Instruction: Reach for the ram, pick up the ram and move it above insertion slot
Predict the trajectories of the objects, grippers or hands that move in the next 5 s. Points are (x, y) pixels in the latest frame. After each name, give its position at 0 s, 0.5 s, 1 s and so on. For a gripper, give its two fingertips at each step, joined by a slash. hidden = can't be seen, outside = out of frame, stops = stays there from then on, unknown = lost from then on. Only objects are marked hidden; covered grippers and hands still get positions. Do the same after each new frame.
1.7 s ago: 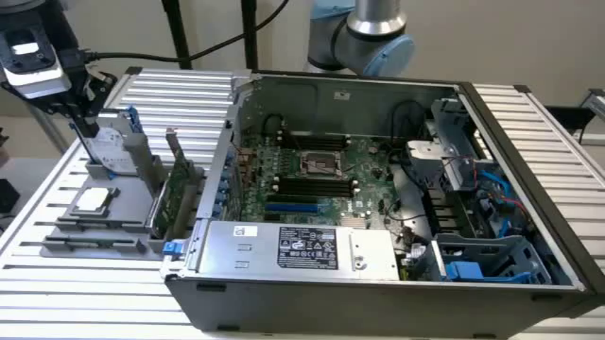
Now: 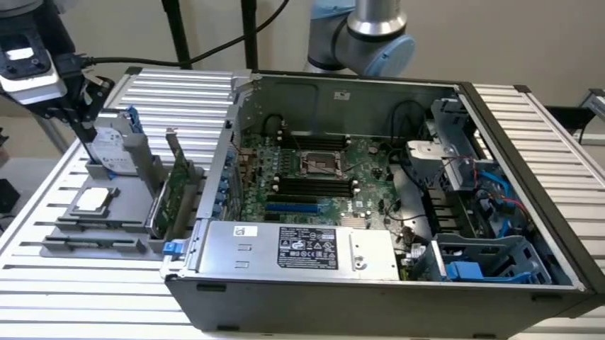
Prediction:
gripper: (95, 138)/(95, 138) (88, 151)/(88, 151) (79, 164)/(79, 164) (73, 172)/(72, 172) stops

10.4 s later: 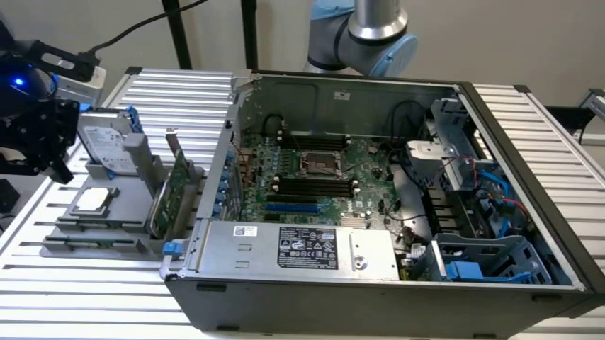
gripper: (69, 182)/(69, 182) (70, 184)/(70, 184) (70, 185)/(70, 185) (72, 185)/(72, 185) (74, 183)/(70, 188) (77, 178)/(68, 194) (80, 183)/(70, 199) (82, 189)/(73, 205) (84, 194)/(75, 210) (86, 200)/(77, 216) (87, 205)/(78, 222)

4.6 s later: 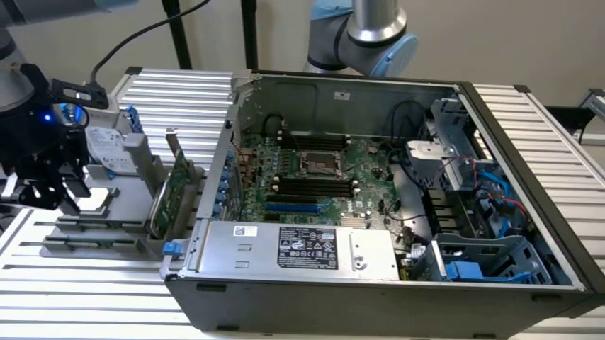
gripper: (86, 201)/(77, 217) (88, 207)/(79, 223) (89, 212)/(80, 229) (90, 218)/(82, 235) (92, 224)/(84, 240) (93, 229)/(85, 245) (96, 233)/(88, 250) (98, 237)/(90, 253) (100, 240)/(92, 256) stops

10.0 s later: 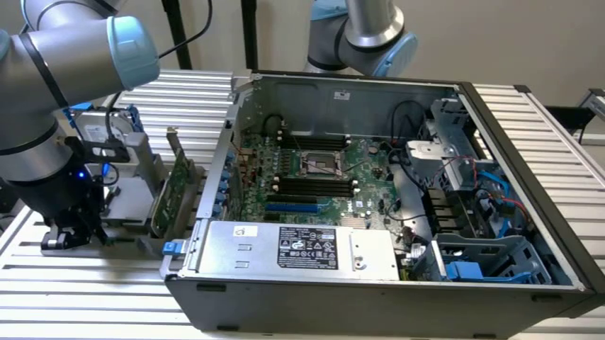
green RAM stick: (93, 243) (88, 237) (83, 231) (78, 225) (74, 218) (72, 208) (70, 198) (71, 188) (81, 179) (92, 170) (102, 162)
gripper: (99, 249)/(99, 251) (98, 246)/(97, 248) (94, 241)/(94, 243) (89, 232)/(88, 234) (84, 223)/(83, 225) (80, 212)/(80, 214) (82, 200)/(81, 203) (85, 188)/(84, 190) (89, 174)/(88, 176) (101, 163)/(100, 165) (119, 155)/(118, 157)

